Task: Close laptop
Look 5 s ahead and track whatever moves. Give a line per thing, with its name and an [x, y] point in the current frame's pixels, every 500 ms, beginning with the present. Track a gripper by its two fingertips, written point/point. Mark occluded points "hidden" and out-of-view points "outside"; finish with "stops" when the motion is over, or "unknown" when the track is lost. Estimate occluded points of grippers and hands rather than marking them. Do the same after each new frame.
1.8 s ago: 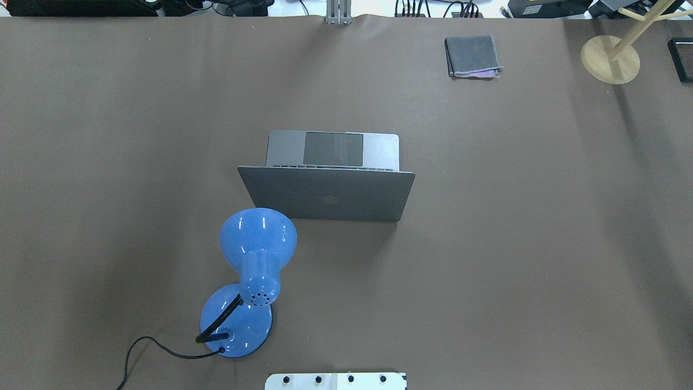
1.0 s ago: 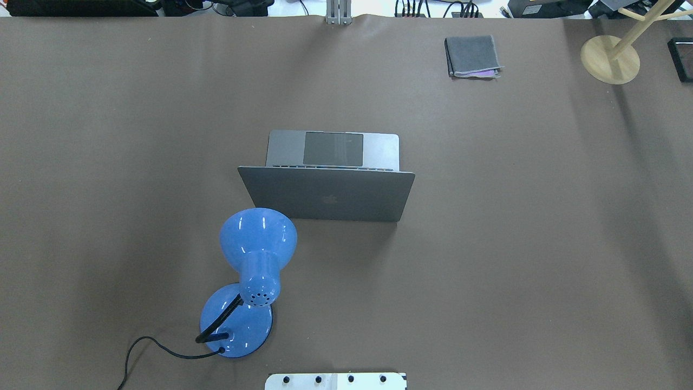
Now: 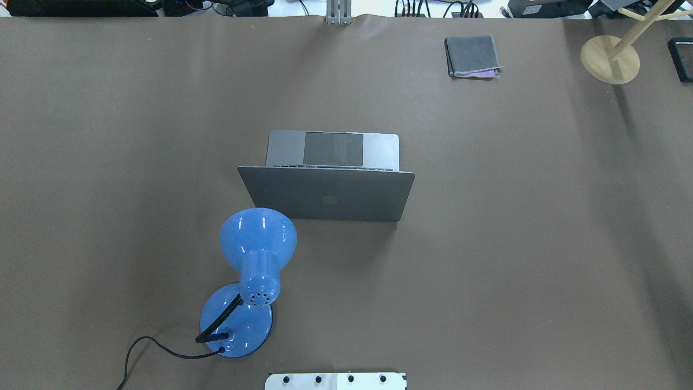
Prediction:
robot's left gripper: outside outside [57, 102]/[82, 109] [127, 152]/[155, 156] [168, 175]/[182, 176] [196, 191]/[196, 191] [218, 199]/[218, 199] [237, 191]/[237, 191] [245, 187]/[245, 187] [247, 185]/[247, 185] [253, 178]/[253, 178]
robot's right gripper: outside [692, 165]/outside [623, 173]/[657, 175] [564, 203]/[598, 210] [540, 237]/[555, 241] [511, 241]/[511, 241] [439, 239]/[439, 239] [399, 240]/[399, 240] [393, 209]/[393, 209] [396, 188]/[396, 188] [395, 177]/[395, 177]

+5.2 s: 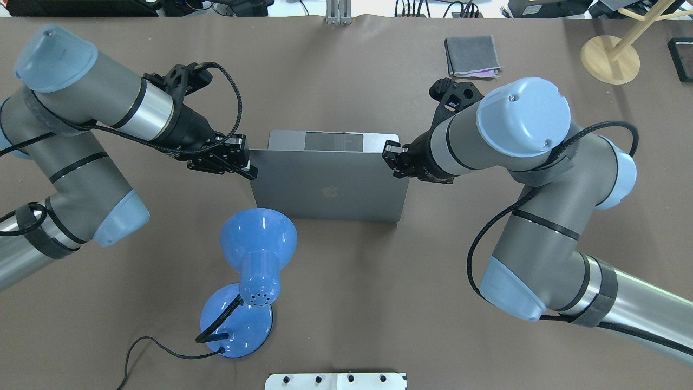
robot's left gripper: [255, 175]/[255, 175] [259, 165]/[259, 165] [268, 151]/[268, 151] [272, 136]/[272, 136] [271, 129]/[271, 129] [269, 127]/[269, 127] [269, 131]/[269, 131] [271, 136]/[271, 136] [261, 122]/[261, 122] [172, 97]/[192, 101] [2, 60]/[43, 79]
robot's right gripper: [397, 172]/[397, 172] [399, 159]/[399, 159] [398, 147]/[398, 147] [393, 139]/[393, 139] [388, 136]/[388, 136] [385, 135]/[385, 135] [386, 138]/[386, 138] [383, 137]/[383, 137] [399, 118]/[399, 118] [483, 109]/[494, 110] [601, 128]/[644, 125]

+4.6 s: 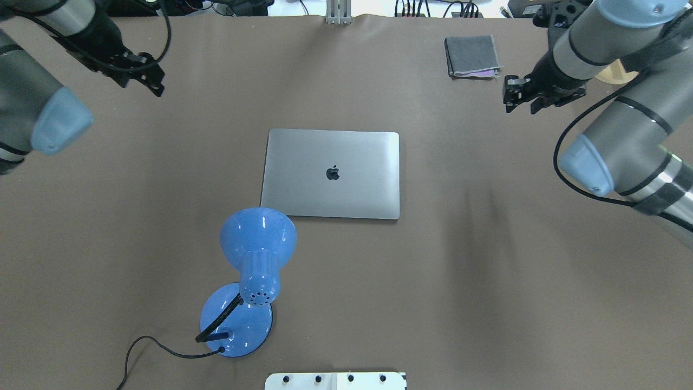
robot's left gripper: [131, 86]/[160, 94] outside outside outside outside outside outside outside outside stops
robot's right gripper: [508, 110]/[528, 111] [644, 137]/[691, 132] outside outside outside outside outside stops

